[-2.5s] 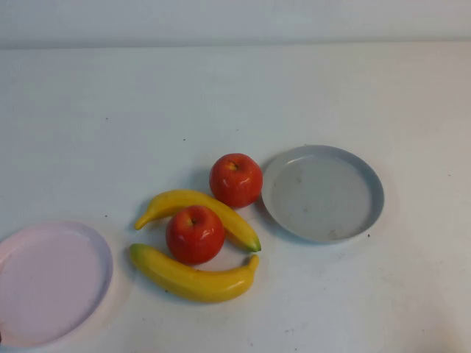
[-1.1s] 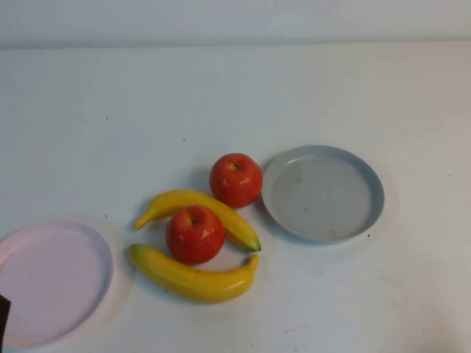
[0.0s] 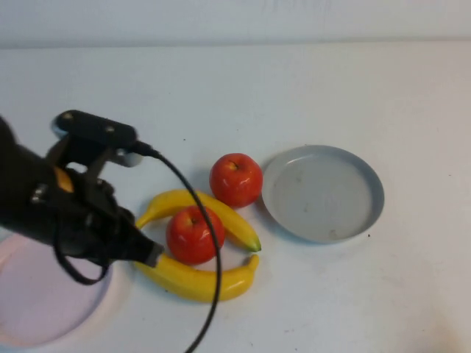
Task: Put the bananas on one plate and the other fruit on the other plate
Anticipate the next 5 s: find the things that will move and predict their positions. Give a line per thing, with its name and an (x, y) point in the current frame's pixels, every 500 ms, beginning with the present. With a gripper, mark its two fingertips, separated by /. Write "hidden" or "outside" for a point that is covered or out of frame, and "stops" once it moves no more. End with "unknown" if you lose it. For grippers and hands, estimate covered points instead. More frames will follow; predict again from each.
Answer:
red apple: (195, 235) (195, 235) (195, 235) (194, 236) (199, 236) (197, 234) (204, 241) (210, 248) (189, 243) (167, 239) (157, 236)
thick yellow banana: (193, 279) (193, 279) (193, 279) (193, 279) (193, 279) (193, 279) (191, 286) (188, 293) stops
robot's left gripper: (128, 248)/(128, 248) (185, 223)/(209, 242) (180, 207)/(218, 241) (176, 213)/(214, 243) (183, 217)/(216, 243) (183, 214)/(213, 239) (153, 173)/(187, 197) (84, 225)/(102, 234) (167, 213)/(202, 244) (168, 208)/(205, 241) (139, 205)/(178, 234)

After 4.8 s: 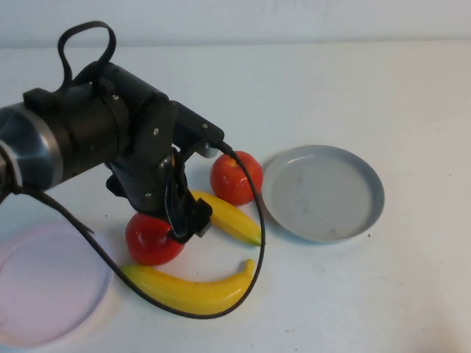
red apple: (155, 236) (160, 236) (162, 236) (120, 230) (62, 264) (59, 280) (61, 291) (58, 297) (66, 290) (60, 299) (63, 296)
red apple: (236, 177) (236, 177) (236, 177) (236, 177) (236, 177) (236, 177) (236, 177) (235, 177) (231, 177) (233, 176) (216, 158)
robot's left gripper: (148, 202)/(188, 233) (143, 216)/(182, 243) (149, 217)/(183, 241) (118, 190)/(158, 211) (26, 257)/(72, 268) (26, 242)/(79, 256) (164, 148)/(210, 168) (220, 139)/(259, 161) (225, 151)/(262, 172) (227, 153)/(258, 173) (212, 129)/(245, 150)

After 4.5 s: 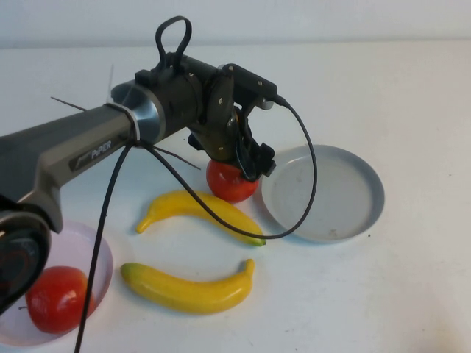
red apple: (233, 176) (216, 158) (104, 210) (12, 257) (3, 274) (13, 272) stops
robot's left gripper: (227, 153)/(258, 173) (212, 129)/(245, 150) (89, 162)/(133, 179) outside/(35, 235) outside/(41, 239) outside outside outside outside outside outside

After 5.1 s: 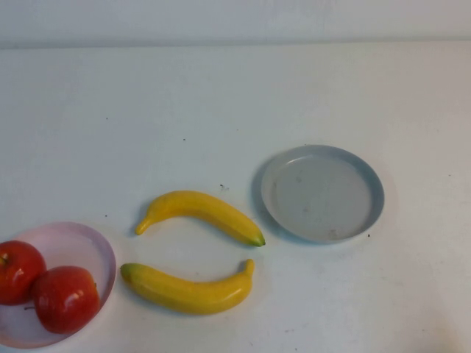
slim yellow banana: (202, 210) (202, 210) (202, 210) (202, 210) (202, 210) (202, 210) (202, 209) (202, 209) (250, 199) (298, 190) (347, 180)
robot's right gripper: outside outside outside outside (359, 253)/(359, 253) (219, 218)/(233, 196) (213, 220)/(225, 195) (218, 226)/(227, 207) (237, 158)/(253, 145) (350, 182)/(372, 179) (347, 201)/(368, 198)

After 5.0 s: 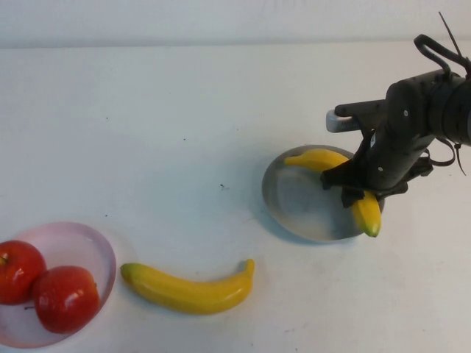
thick yellow banana: (188, 293) (188, 293) (188, 293) (188, 293) (217, 247) (247, 201) (302, 182) (300, 199) stops
robot's right gripper: (347, 201)/(368, 198) (335, 177)/(368, 172) (236, 269)/(239, 242) (212, 314)/(209, 288) (215, 314)/(212, 290) (210, 253)/(223, 235) (288, 194)/(307, 185) (287, 213)/(314, 201) (330, 181)/(333, 179) (446, 225)/(446, 225) outside

